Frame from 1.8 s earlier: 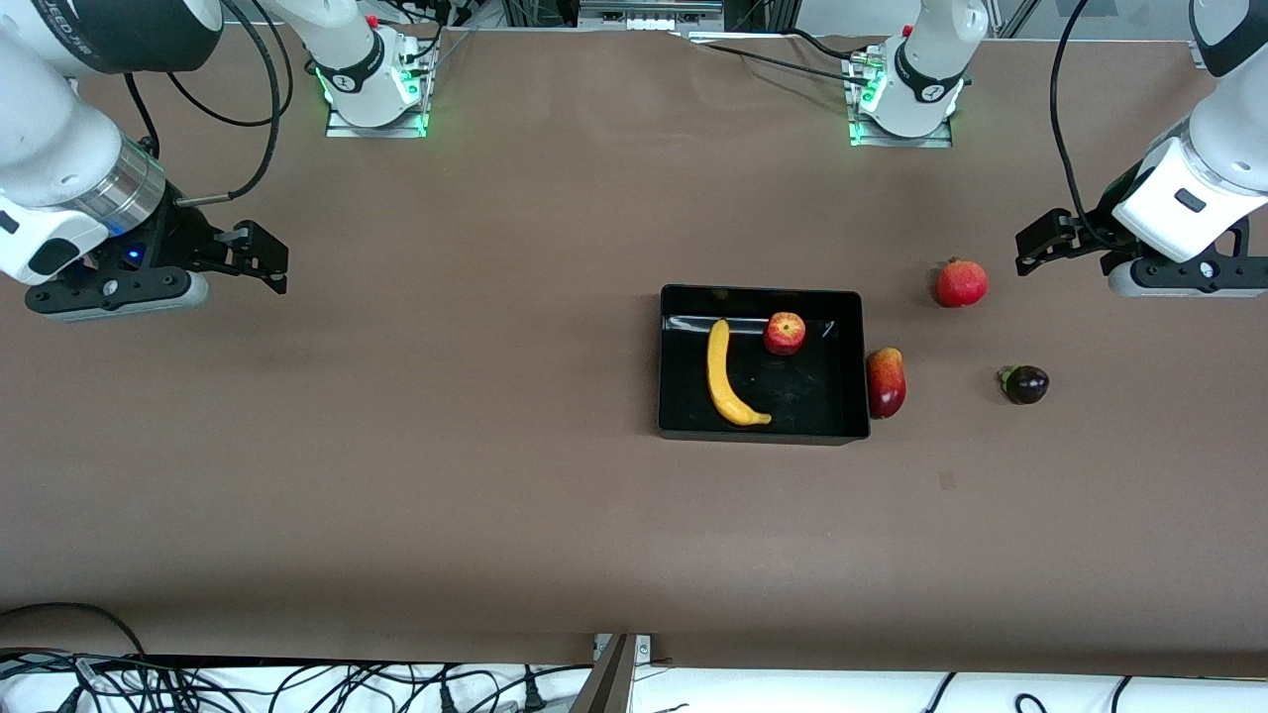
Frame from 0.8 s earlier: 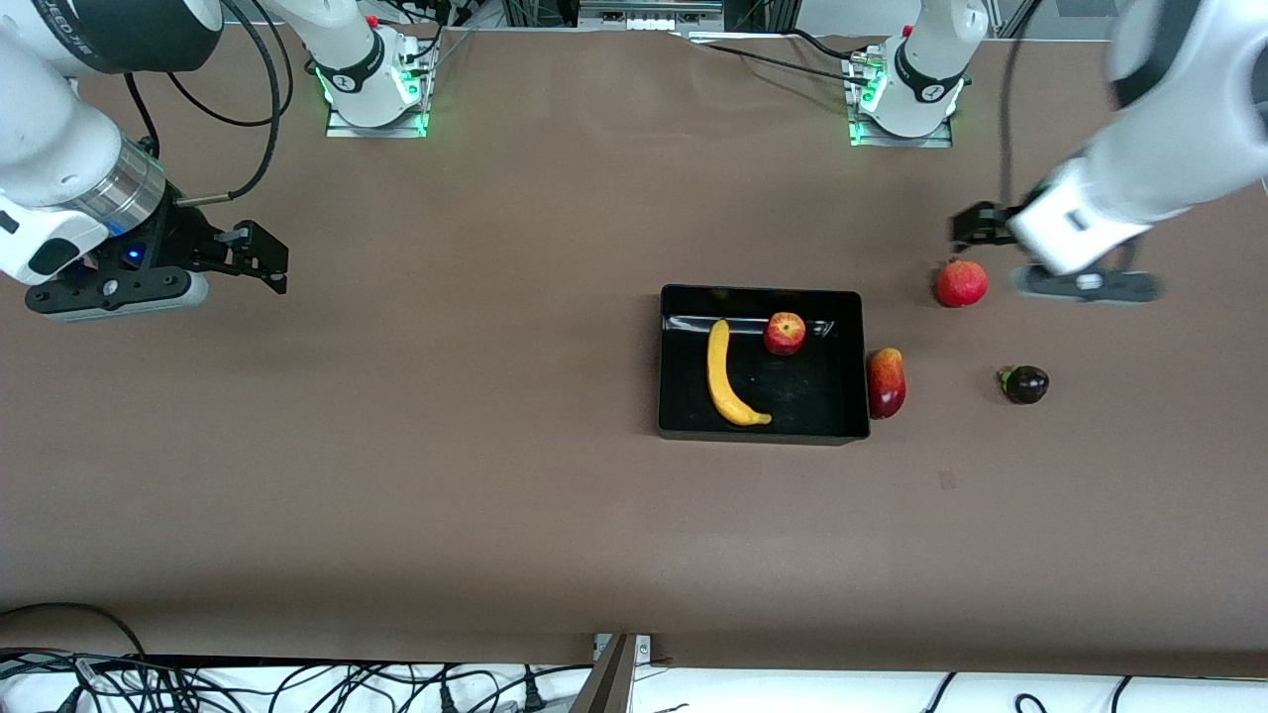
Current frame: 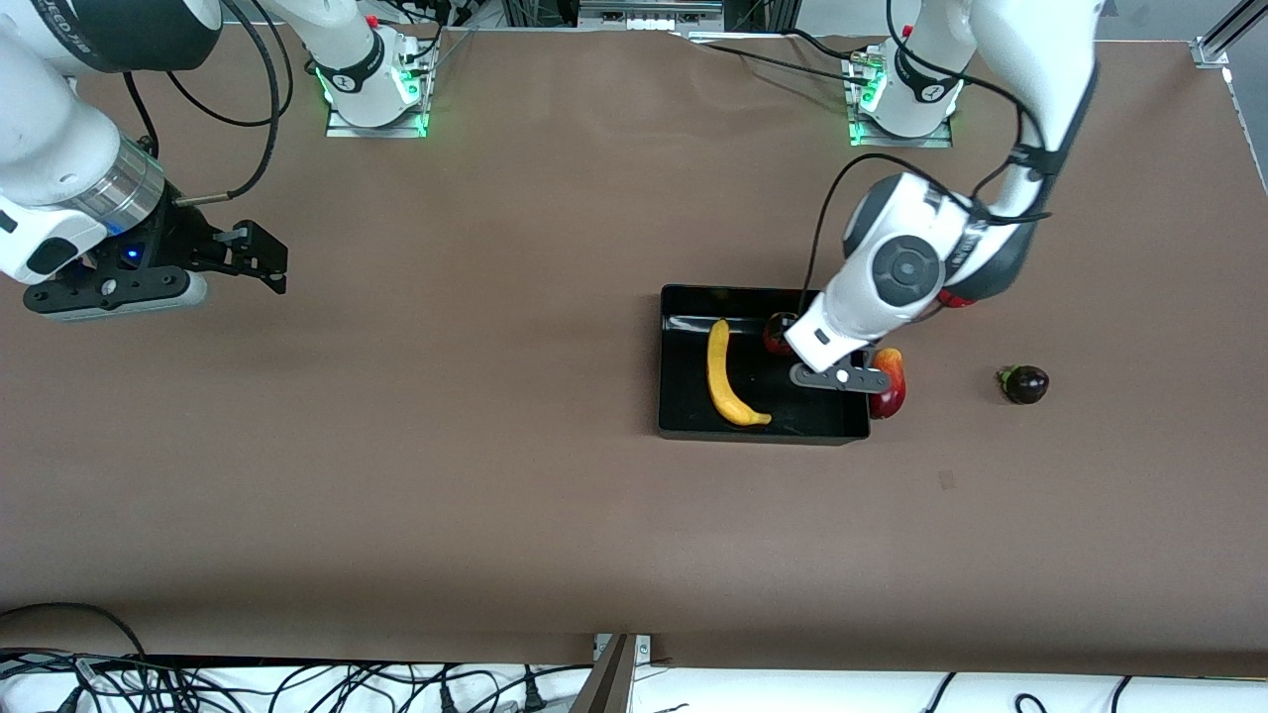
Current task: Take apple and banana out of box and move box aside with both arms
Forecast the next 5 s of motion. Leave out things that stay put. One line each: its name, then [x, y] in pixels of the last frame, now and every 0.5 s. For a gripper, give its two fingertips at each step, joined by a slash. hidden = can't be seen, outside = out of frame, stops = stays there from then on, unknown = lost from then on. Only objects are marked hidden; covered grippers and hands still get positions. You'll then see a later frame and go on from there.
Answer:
small red apple: [785, 333] hidden hidden hidden hidden [933, 336] [924, 325] stops
robot's left gripper: [783, 339]/[838, 344] [769, 338]/[822, 343] [760, 334]/[802, 338] [775, 344]/[812, 347] [854, 337]/[895, 339] [913, 336]/[948, 344] [897, 327]/[944, 339] [885, 340]/[945, 351] [736, 363]/[791, 367] [698, 369]/[749, 373] [705, 375]/[739, 379]

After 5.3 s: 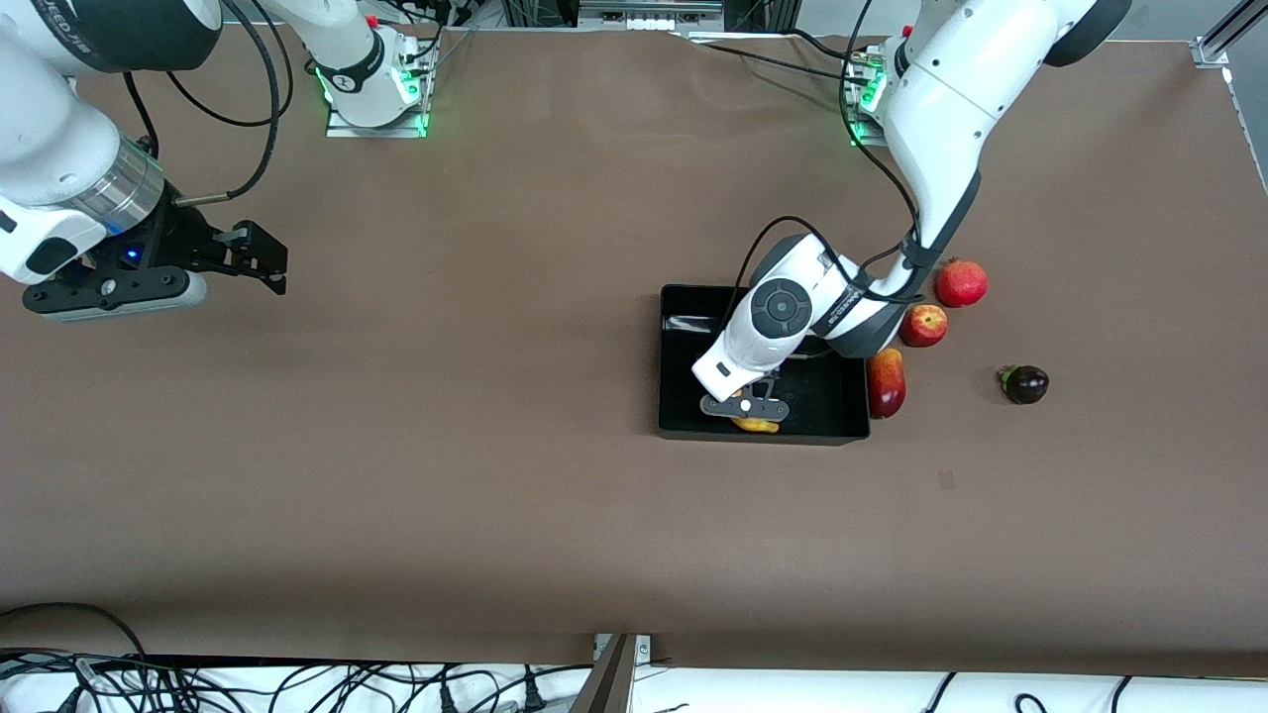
yellow banana: [735, 384] [808, 384] [948, 402] [972, 418] [964, 427] stops
black rectangular box: [763, 364] [763, 364] [763, 364] [763, 364] [763, 364] [763, 364] [763, 364] [760, 367] [755, 370] [704, 372] [516, 382]
robot's left gripper: [716, 378]/[735, 380] [769, 375]/[791, 375] [924, 405]/[946, 407] [942, 420]/[961, 425] [944, 426]/[992, 437] [1004, 380]/[1079, 397] [1047, 329]/[1127, 339] [1043, 287]/[1122, 289] stops
robot's right gripper: [195, 296]/[276, 286] [195, 296]/[277, 286] [202, 302]/[284, 291] [275, 290]/[352, 272] [393, 302]/[461, 285] [570, 324]/[630, 320] [626, 345]/[680, 348] [643, 353]/[671, 354] [654, 356]/[656, 356] [599, 366]/[601, 366] [408, 393]/[410, 392]

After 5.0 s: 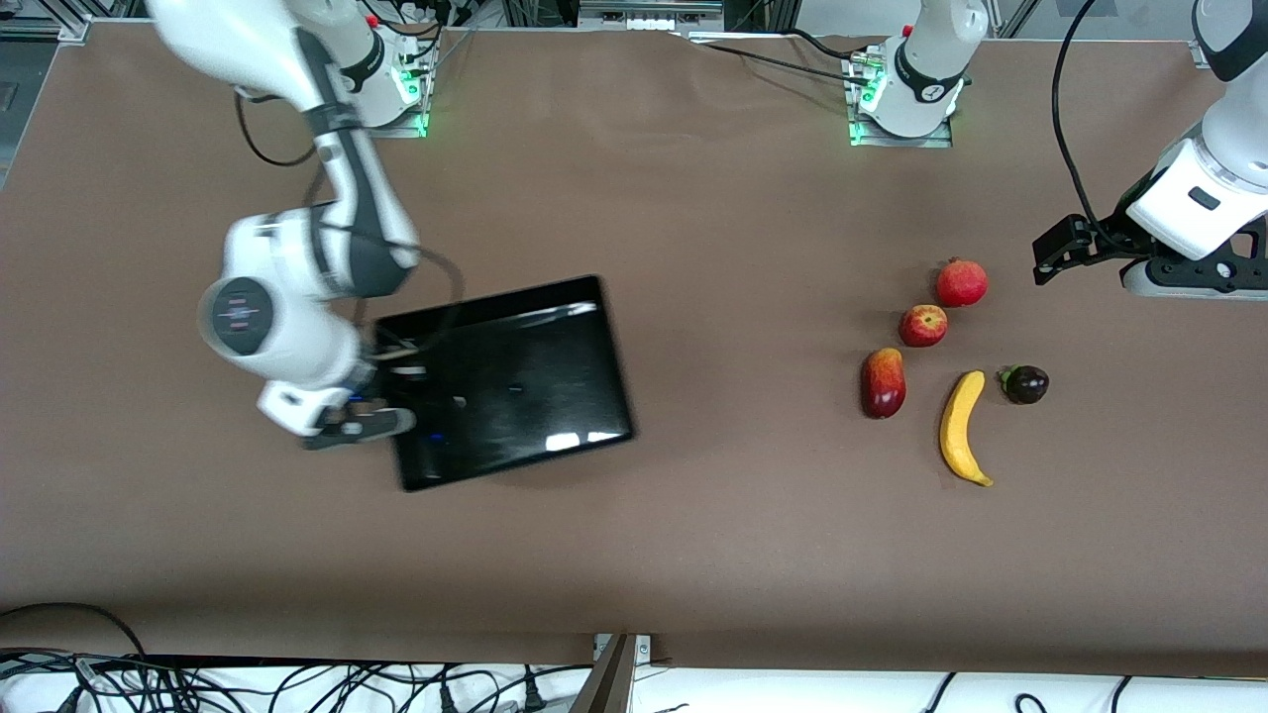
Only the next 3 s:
black rectangular box: [505, 382] [407, 387] [384, 376] stops
robot's right gripper: [399, 392]/[400, 392] [312, 382]/[314, 382] [298, 376]/[300, 375] [272, 390]/[314, 382] [204, 386]/[268, 367] [171, 340]/[241, 321] [153, 300]/[229, 283]

